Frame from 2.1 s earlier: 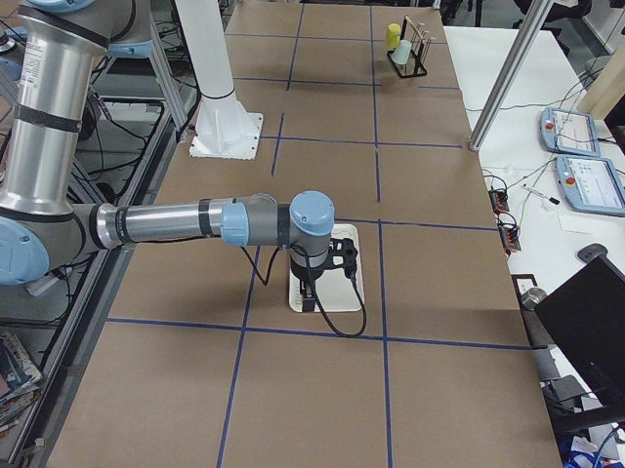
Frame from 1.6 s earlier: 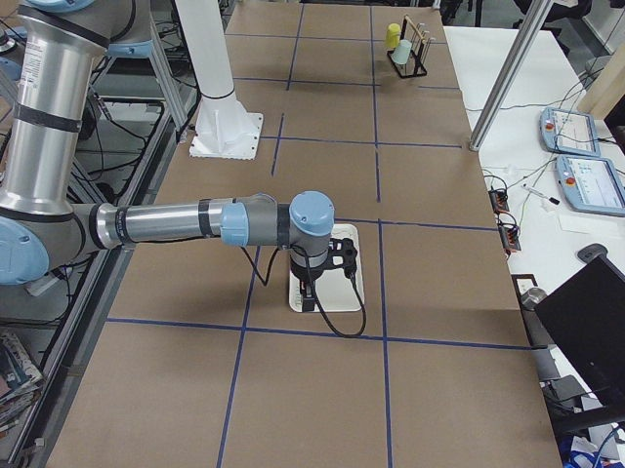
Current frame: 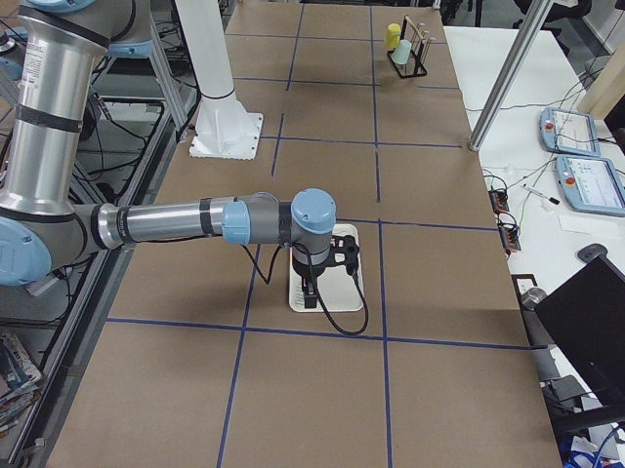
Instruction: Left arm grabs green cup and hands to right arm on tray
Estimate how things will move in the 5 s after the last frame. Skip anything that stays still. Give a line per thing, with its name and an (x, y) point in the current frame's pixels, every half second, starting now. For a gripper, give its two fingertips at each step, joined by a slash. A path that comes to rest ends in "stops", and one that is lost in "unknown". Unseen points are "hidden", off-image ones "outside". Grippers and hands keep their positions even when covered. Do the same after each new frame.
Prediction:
robot's left gripper: outside/(369, 5) (379, 11)/(379, 19) (388, 23)/(390, 33) (400, 34)/(402, 45) (404, 40)/(406, 51) (404, 43)/(406, 55) (401, 49)/(403, 61) stops

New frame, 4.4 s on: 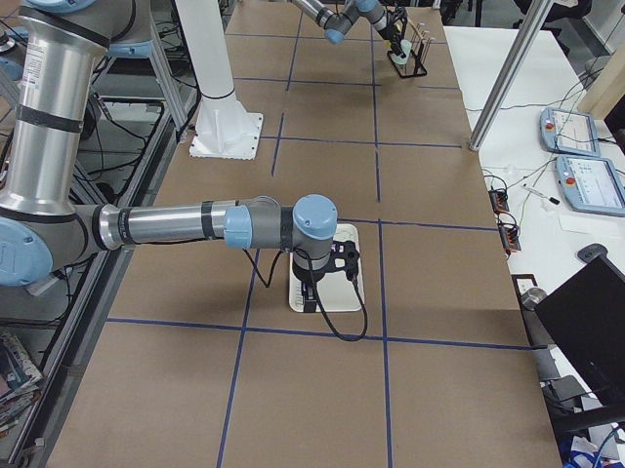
pale green cup: (401, 53) (401, 53) (401, 53) (405, 45) (406, 32) (402, 23) (395, 38) (381, 50) (368, 61) (355, 69) (342, 76)
robot's left gripper: (401, 49)/(402, 61) (401, 48)/(402, 60) (403, 48)/(404, 57) (407, 42)/(408, 50) (408, 28)/(409, 35) (405, 19)/(407, 23) (396, 38)/(401, 37) (381, 56)/(388, 50) (362, 70)/(370, 61) (346, 81)/(353, 71) (341, 84)/(349, 73)
robot's right gripper: (306, 275)/(308, 307) (306, 275)/(308, 307) (306, 275)/(308, 307) (307, 274)/(309, 306) (307, 274)/(309, 306) (318, 267)/(323, 299) (339, 236)/(342, 266) (353, 174)/(353, 203) (344, 129)/(344, 158) (323, 99)/(323, 124) (324, 76)/(324, 100)

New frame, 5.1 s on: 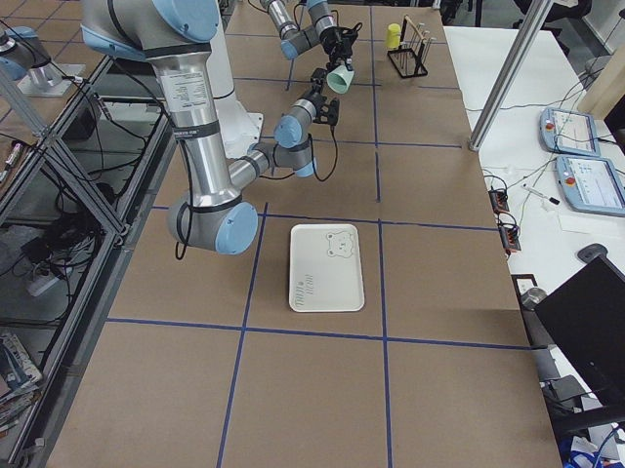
robot's right gripper: (325, 74)/(324, 97) (332, 64)/(329, 88) (336, 63)/(333, 86) (339, 61)/(335, 84) (339, 62)/(336, 82) (339, 66)/(337, 76) (338, 75)/(338, 75) stops

